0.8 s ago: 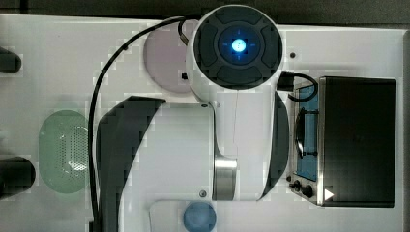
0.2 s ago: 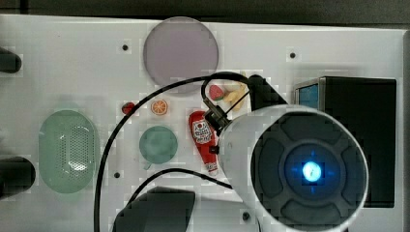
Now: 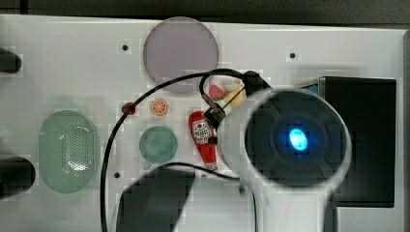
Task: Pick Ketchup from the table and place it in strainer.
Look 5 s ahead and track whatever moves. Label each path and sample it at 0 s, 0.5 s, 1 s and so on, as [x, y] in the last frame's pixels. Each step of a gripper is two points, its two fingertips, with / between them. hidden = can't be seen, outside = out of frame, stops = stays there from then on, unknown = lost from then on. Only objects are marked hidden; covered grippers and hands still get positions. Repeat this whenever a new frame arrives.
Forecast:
red ketchup bottle: [204, 139] [204, 139] [204, 139] [204, 139] hidden hidden hidden hidden [124, 119] [95, 136] [74, 148]
gripper: [252, 157]/[219, 124] [234, 150]/[203, 134] [225, 137]/[194, 134] [222, 134]/[194, 134] [218, 138]/[193, 141] [215, 140]/[196, 143] [216, 136]/[196, 139] [199, 125]/[174, 129] [121, 131]/[94, 133] [67, 148]/[42, 149] [83, 154]/[53, 151]

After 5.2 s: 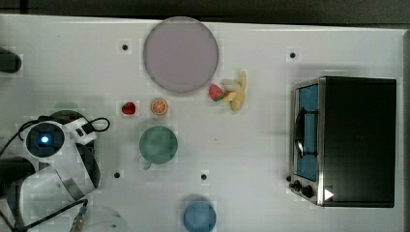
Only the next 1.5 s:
gripper: [85, 153]/[55, 148] [73, 153]/[35, 143] [93, 152]/[49, 132] [194, 127]/[162, 94]

